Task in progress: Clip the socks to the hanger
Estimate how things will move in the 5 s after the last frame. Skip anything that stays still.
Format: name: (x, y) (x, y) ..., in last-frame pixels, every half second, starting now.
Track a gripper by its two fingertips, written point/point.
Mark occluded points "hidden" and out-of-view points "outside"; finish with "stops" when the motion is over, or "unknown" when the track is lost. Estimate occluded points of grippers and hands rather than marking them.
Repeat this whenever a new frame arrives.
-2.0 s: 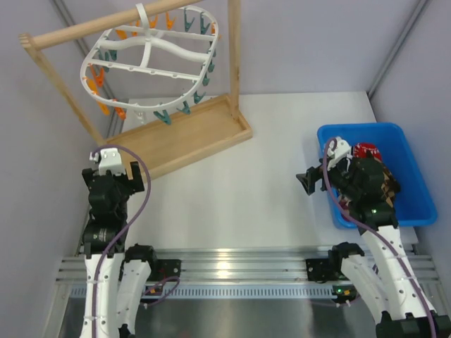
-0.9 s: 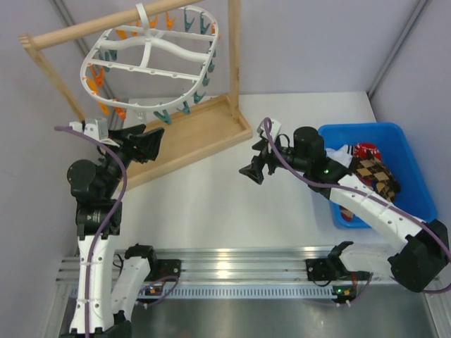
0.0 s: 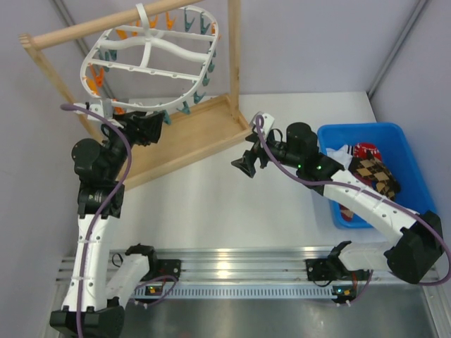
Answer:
white sock with black stripes: (342, 160) (342, 160) (342, 160) (342, 160) (342, 160) (342, 160) (342, 160) (342, 160) (346, 157) (349, 154) (364, 150)
robot's left gripper: (145, 110)/(162, 111) (149, 110)/(166, 111) (147, 112)/(165, 112) (147, 111)/(161, 111) (154, 112)/(157, 111) (157, 112)/(160, 112) stops
robot's right gripper: (232, 162)/(245, 139) (232, 160)/(246, 137) (231, 160)/(246, 138) (232, 160)/(246, 138) (227, 159)/(240, 137) (226, 146)/(238, 125) (327, 159)/(346, 148) (343, 167)/(353, 165) (336, 165)/(342, 165) (346, 158)/(346, 158) (365, 141)/(365, 141)

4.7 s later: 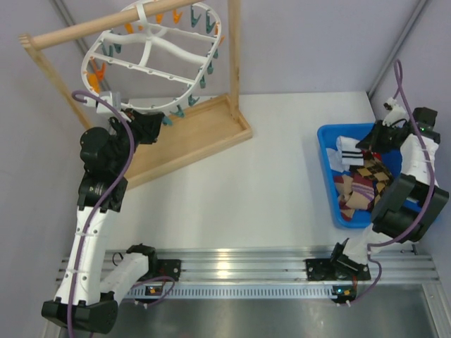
white sock with black stripes: (350, 151) (375, 150) (371, 169) (368, 171) (369, 169) (369, 169) (369, 169) (368, 168) (362, 152) (335, 111) (286, 127)
robot's right gripper: (357, 146)/(357, 146) (384, 144)/(385, 144) (374, 163)/(375, 163) (349, 150)/(357, 157) (356, 152)/(369, 144) (366, 177)/(369, 161) (352, 185)/(352, 170) (352, 174)/(352, 173) (352, 144)/(352, 143) (345, 89)/(345, 89) (240, 118)/(240, 118)

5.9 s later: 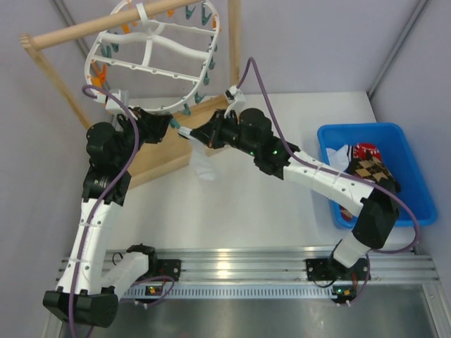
white sock with black stripes: (199, 154) (202, 142) (192, 156) (196, 149) (199, 147) (198, 147) (196, 148) (197, 151) (198, 144) (203, 135) (220, 120)
robot's left gripper: (168, 115)/(170, 115) (169, 115)/(172, 115) (169, 115)/(171, 115) (168, 115)/(171, 115) (167, 115)/(170, 116) (165, 116)/(168, 116) (166, 116)/(168, 116) (166, 116)/(169, 116) (165, 116)/(172, 117) (163, 119)/(178, 121) (156, 120)/(167, 122)
robot's right gripper: (192, 132)/(193, 132) (187, 131)/(187, 131) (187, 131)/(188, 131) (186, 131)/(186, 131) (183, 126)/(184, 126) (181, 130)/(181, 130) (181, 129)/(181, 129) (183, 124)/(183, 124) (187, 120)/(187, 120) (197, 109)/(198, 109) (212, 97)/(212, 97)

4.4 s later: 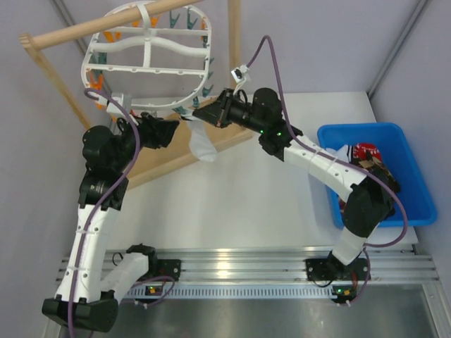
white sock with black stripes: (199, 139) (221, 119) (218, 123) (220, 124) (203, 133) (207, 130) (206, 133) (212, 130) (205, 129) (213, 133) (212, 131)
robot's left gripper: (163, 119)/(177, 120) (155, 121)/(167, 123) (162, 118)/(171, 119) (162, 117)/(170, 118) (165, 117)/(171, 117) (166, 116)/(171, 117) (166, 116)/(171, 117) (167, 117)/(172, 118) (169, 121)/(175, 121) (171, 115)/(175, 115) (171, 111)/(176, 111)
robot's right gripper: (195, 112)/(195, 111) (212, 97)/(212, 97) (212, 98)/(213, 98) (220, 108)/(224, 105) (218, 114)/(223, 107) (202, 126)/(207, 116) (190, 126)/(196, 115) (184, 120)/(189, 108) (181, 118)/(184, 111) (180, 116)/(182, 112) (178, 117)/(181, 113)

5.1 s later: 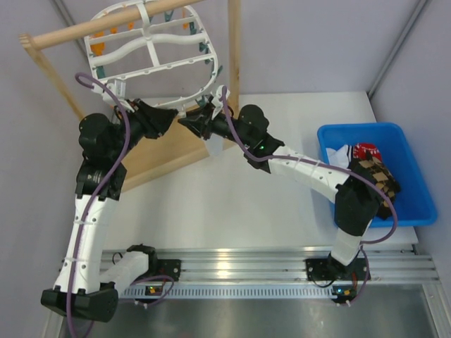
white sock with black stripes: (212, 130) (209, 133) (209, 132) (207, 132) (205, 133) (204, 134) (205, 133) (206, 132) (205, 132) stops
robot's left gripper: (170, 110)/(176, 109) (172, 109)/(175, 108) (173, 109)/(174, 109) (175, 110)/(175, 110) (176, 110)/(176, 110) (176, 110)/(177, 110) (175, 113)/(185, 112) (175, 112)/(185, 112) (176, 111)/(184, 111) (178, 111)/(184, 111) (179, 110)/(179, 110)
robot's right gripper: (178, 119)/(181, 115) (178, 120)/(180, 116) (179, 125)/(183, 116) (177, 119)/(180, 112) (178, 119)/(180, 114) (179, 119)/(180, 115) (180, 120)/(181, 117) (180, 120)/(181, 118) (179, 120)/(181, 118) (180, 121)/(181, 118) (178, 130)/(183, 118)

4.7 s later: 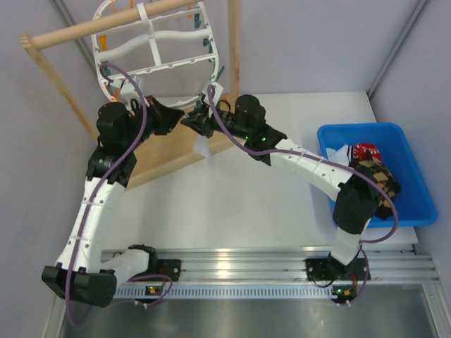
white sock with black stripes: (340, 158) (340, 158) (340, 158) (340, 158) (340, 158) (340, 159) (344, 158) (349, 159) (350, 180) (354, 180) (354, 180)
robot's right gripper: (181, 121)/(182, 118) (186, 141)/(194, 121) (261, 136)/(272, 117) (347, 142)/(353, 140) (345, 145)/(353, 146) (336, 154)/(345, 155) (338, 153)/(339, 153) (352, 158)/(353, 157) (359, 187)/(363, 181) (352, 175)/(361, 167) (355, 175)/(359, 171)

